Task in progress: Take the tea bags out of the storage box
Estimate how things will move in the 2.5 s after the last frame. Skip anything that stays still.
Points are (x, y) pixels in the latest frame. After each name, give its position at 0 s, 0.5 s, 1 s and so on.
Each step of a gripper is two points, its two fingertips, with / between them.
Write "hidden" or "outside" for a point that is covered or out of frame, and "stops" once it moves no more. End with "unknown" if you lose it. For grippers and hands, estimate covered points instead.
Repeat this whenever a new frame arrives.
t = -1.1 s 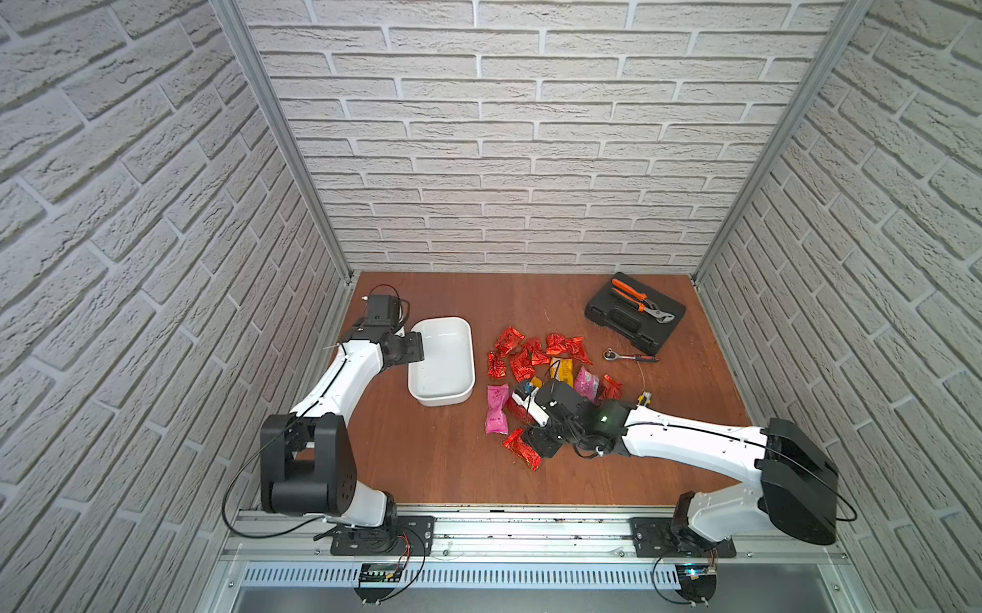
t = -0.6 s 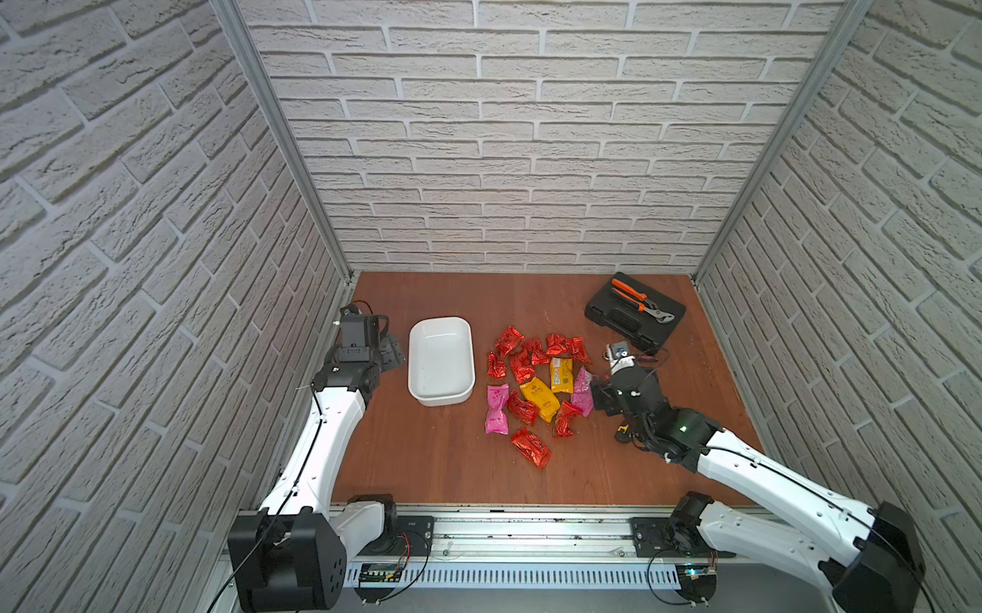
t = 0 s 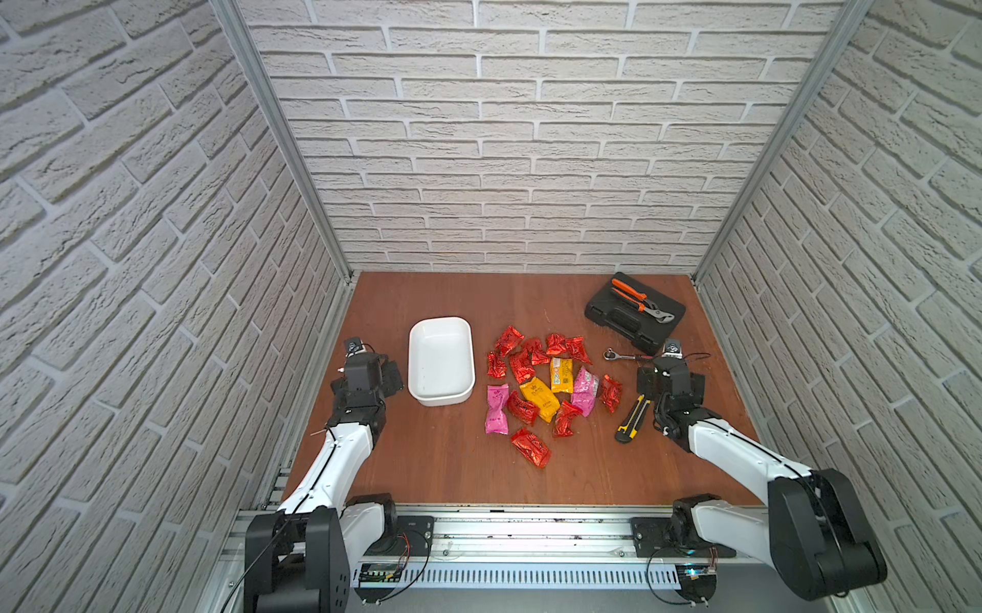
robot's left gripper: (348, 381)/(387, 367) (355, 372)/(393, 363) (359, 363)/(397, 357) (364, 360)/(401, 356) stops
robot's right gripper: (648, 370)/(688, 375) (627, 358)/(664, 357) stops

